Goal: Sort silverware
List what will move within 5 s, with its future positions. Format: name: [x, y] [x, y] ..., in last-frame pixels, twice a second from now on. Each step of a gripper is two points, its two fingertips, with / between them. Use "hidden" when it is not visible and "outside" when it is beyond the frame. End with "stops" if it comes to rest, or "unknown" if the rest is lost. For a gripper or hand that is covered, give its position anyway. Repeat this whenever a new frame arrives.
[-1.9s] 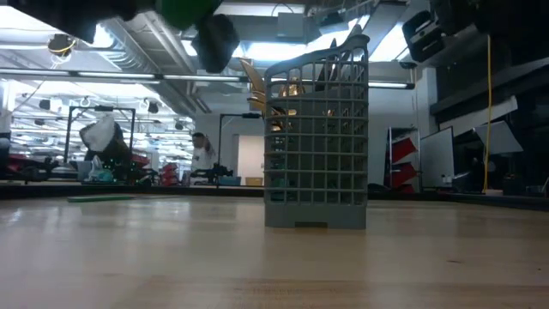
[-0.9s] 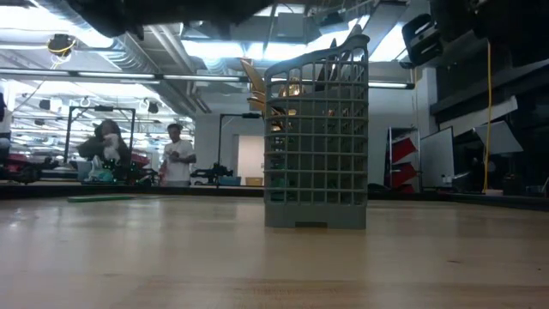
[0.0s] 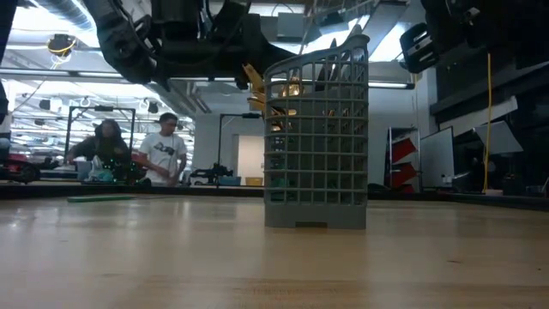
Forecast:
green-handled knife: [296, 74] [294, 84] [294, 86] [291, 114] [290, 120] stops
robot's left gripper: [298, 60]/[300, 59] [299, 70]/[301, 68] [299, 70]/[301, 68] [299, 67]/[302, 65] [293, 29]/[295, 25] [225, 55]/[228, 51] [125, 122]/[130, 121] [108, 162]/[113, 163] [122, 182]/[127, 183] [127, 190]/[132, 190] [122, 193]/[127, 194]
robot's right gripper: outside outside/[421, 10] outside/[422, 10] outside/[421, 11] outside/[423, 12] [449, 22]/[429, 38] [440, 27]/[421, 42] [437, 29]/[419, 43] [439, 35]/[421, 50] [442, 45]/[424, 58] [442, 46]/[424, 60]

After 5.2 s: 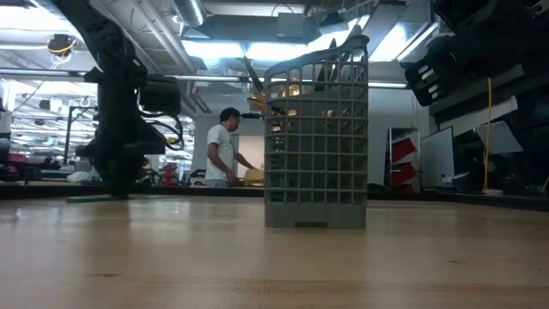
green-handled knife: [120, 198] [118, 198] [116, 198] [125, 199] [133, 200] [133, 200] [133, 200] [132, 199] [131, 199] [140, 198] [151, 196]
robot's left gripper: [115, 199]/[120, 199] [115, 201]/[116, 201] [115, 202]/[117, 202] [122, 196]/[124, 196] [142, 189]/[142, 189] [154, 187]/[156, 186] [145, 194]/[150, 194] [138, 202]/[141, 203] [140, 203]/[141, 203] [150, 197]/[152, 197] [153, 196]/[155, 196]

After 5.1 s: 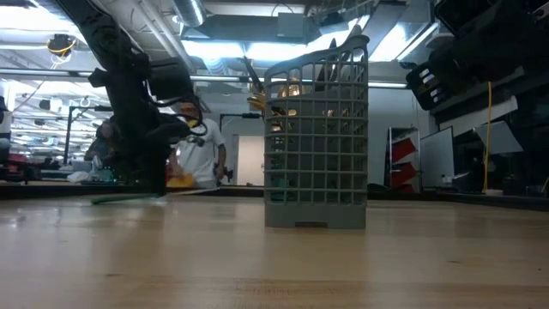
grey cutlery basket: [316, 137] [316, 137] [316, 137] [316, 137] [313, 136] [310, 135] [301, 136] stops
green-handled knife: [153, 196] [175, 165] [213, 118] [253, 67] [280, 62] [300, 86] [300, 90] [296, 112] [294, 122] stops
robot's left gripper: [158, 195]/[160, 194] [184, 168]/[187, 166] [229, 77]/[230, 74] [258, 32]/[258, 29] [290, 59]/[291, 57] [301, 73]/[302, 72] [301, 71]/[302, 69] [300, 69]/[303, 64] outside outside [150, 26]/[144, 16]
robot's right gripper: [445, 54]/[427, 67] [445, 54]/[427, 68] [445, 54]/[427, 67] [445, 54]/[426, 67] [445, 54]/[426, 67] [445, 54]/[427, 67] [445, 54]/[427, 67] [445, 54]/[427, 67] [449, 13]/[430, 29] outside [446, 21]/[435, 31]

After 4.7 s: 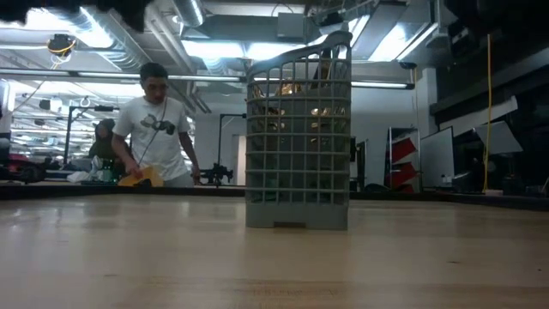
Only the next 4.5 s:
robot's left gripper: outside [141, 35]/[134, 26] [147, 81]/[146, 76] [148, 87]/[148, 83] stops
robot's right gripper: outside [449, 28]/[437, 39] [444, 52]/[433, 60] [445, 99]/[435, 105] [446, 98]/[436, 104] [453, 77]/[442, 84] [456, 59]/[445, 67] [456, 59]/[445, 66] [457, 75]/[445, 80] [457, 76]/[445, 80]

